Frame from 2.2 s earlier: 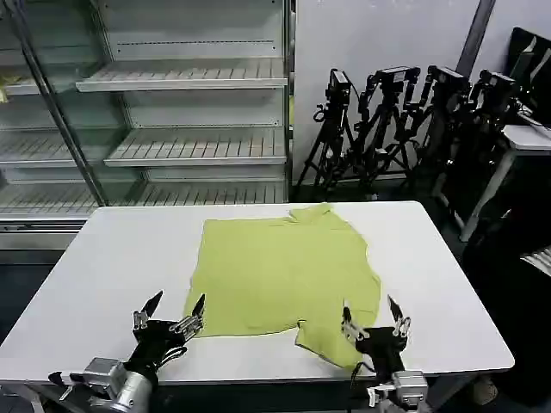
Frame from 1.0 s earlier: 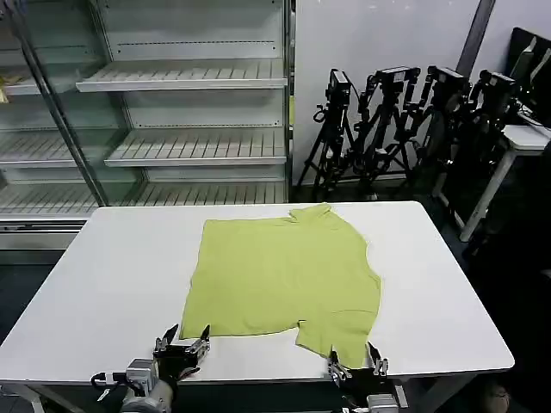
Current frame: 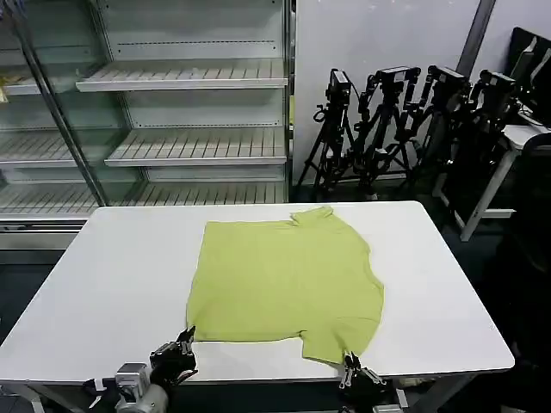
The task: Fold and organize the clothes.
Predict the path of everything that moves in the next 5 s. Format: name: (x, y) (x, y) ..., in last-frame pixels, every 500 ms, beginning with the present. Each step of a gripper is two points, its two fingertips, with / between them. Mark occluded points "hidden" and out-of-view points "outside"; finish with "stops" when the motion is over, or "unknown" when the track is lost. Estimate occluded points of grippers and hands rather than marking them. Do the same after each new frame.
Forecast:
lime green T-shirt: (288, 283) (288, 287) (289, 279) (289, 274) (289, 272) (289, 272) (289, 272) (289, 272) (289, 273) (290, 286) (290, 302)
robot's left gripper: (190, 325)/(191, 325) (183, 323)/(183, 323) (190, 304)/(191, 304) (192, 289)/(193, 289) (187, 282)/(211, 282) (182, 288)/(212, 287) (181, 297)/(211, 296) (198, 300)/(199, 300) (199, 304)/(200, 304) (196, 309)/(197, 309) (189, 330)/(191, 330)
robot's right gripper: (347, 349)/(347, 349) (359, 332)/(359, 332) (360, 305)/(360, 305) (353, 284)/(353, 284) (331, 274)/(356, 269) (326, 281)/(356, 274) (347, 296)/(378, 292) (374, 305)/(374, 305) (370, 307)/(370, 307) (375, 311)/(375, 311) (365, 330)/(400, 326)

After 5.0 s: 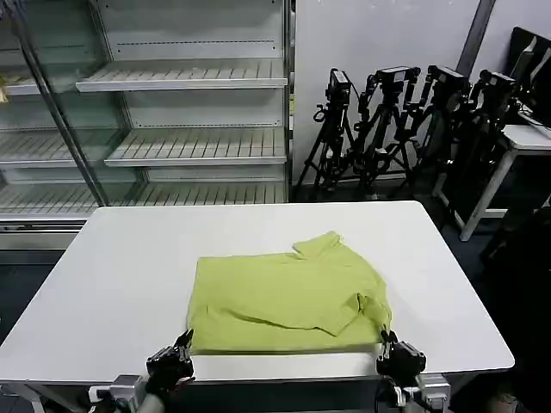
lime green T-shirt: (290, 302) (290, 308) (290, 313) (290, 313) (290, 313) (290, 313) (290, 312) (290, 311) (288, 310) (288, 315) (294, 324)
robot's left gripper: (189, 330)/(191, 330) (164, 334)/(200, 335) (160, 307)/(194, 307) (171, 281)/(201, 282) (180, 271)/(208, 271) (202, 266)/(202, 266) (203, 268)/(204, 268) (205, 268)/(205, 268) (196, 263)/(197, 263) (202, 273)/(203, 273) (202, 293)/(202, 293)
robot's right gripper: (365, 330)/(400, 326) (373, 329)/(411, 323) (365, 288)/(399, 283) (336, 251)/(365, 248) (328, 240)/(354, 238) (336, 243)/(337, 243) (333, 250)/(333, 250) (330, 243)/(330, 243) (339, 229)/(339, 229) (352, 246)/(352, 246) (370, 282)/(370, 282)

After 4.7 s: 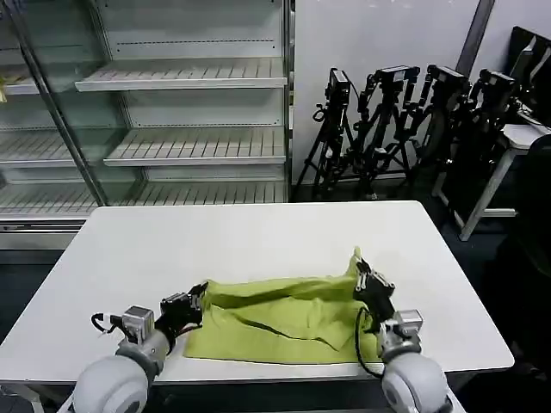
lime green T-shirt: (290, 319) (297, 327) (298, 327) (299, 327) (300, 327) (299, 327) (262, 323) (235, 318) (260, 318) (276, 319) (278, 320)
robot's left gripper: (205, 282)/(206, 283) (201, 300)/(202, 300) (187, 303)/(219, 309) (197, 307)/(228, 308) (214, 307)/(215, 307) (214, 310)/(215, 310) (176, 299)/(176, 299) (149, 282)/(150, 282) (213, 269)/(213, 269) (266, 268)/(266, 267) (281, 285)/(297, 268)
robot's right gripper: (359, 259)/(359, 259) (357, 295)/(388, 293) (363, 299)/(395, 297) (376, 297)/(410, 297) (389, 301)/(425, 302) (392, 299)/(429, 301) (395, 295)/(433, 297) (393, 296)/(430, 298) (406, 309)/(445, 311) (406, 312)/(444, 313) (401, 311)/(439, 312)

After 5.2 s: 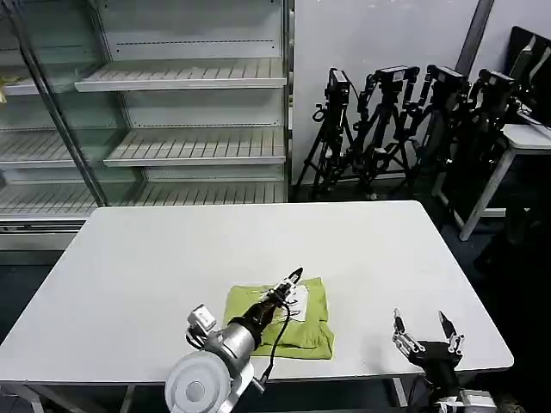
lime green T-shirt: (279, 320) (279, 320) (279, 320) (279, 320) (281, 320) (279, 319) (226, 306) (159, 290) (136, 283) (179, 288) (221, 293)
robot's left gripper: (284, 281)/(300, 265) (237, 280)/(259, 268) (209, 302)/(235, 294) (227, 307)/(252, 300) (247, 302)/(248, 301) (247, 297)/(247, 297) (225, 289)/(226, 289) (125, 266)/(126, 266) (126, 261)/(128, 262) (199, 286)/(201, 286) (246, 276)/(274, 276)
robot's right gripper: (399, 310)/(436, 312) (391, 305)/(427, 306) (389, 301)/(425, 302) (395, 300)/(432, 301) (401, 302)/(439, 304) (404, 301)/(444, 304) (405, 292)/(445, 295) (397, 286)/(436, 288) (388, 288)/(427, 290) (388, 295)/(426, 297) (389, 295)/(429, 297)

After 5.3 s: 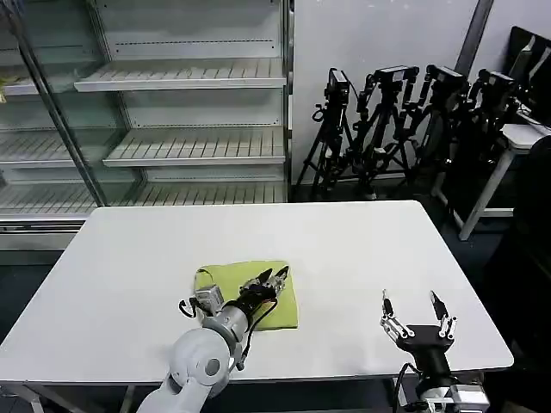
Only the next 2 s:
robot's left gripper: (264, 269)/(290, 265) (225, 260)/(251, 255) (139, 267)/(175, 265) (120, 274)/(161, 274) (121, 274)/(162, 275)
robot's right gripper: (389, 291)/(428, 292) (373, 282)/(412, 281) (350, 281)/(387, 278) (344, 279)/(380, 275) (346, 278)/(382, 275)

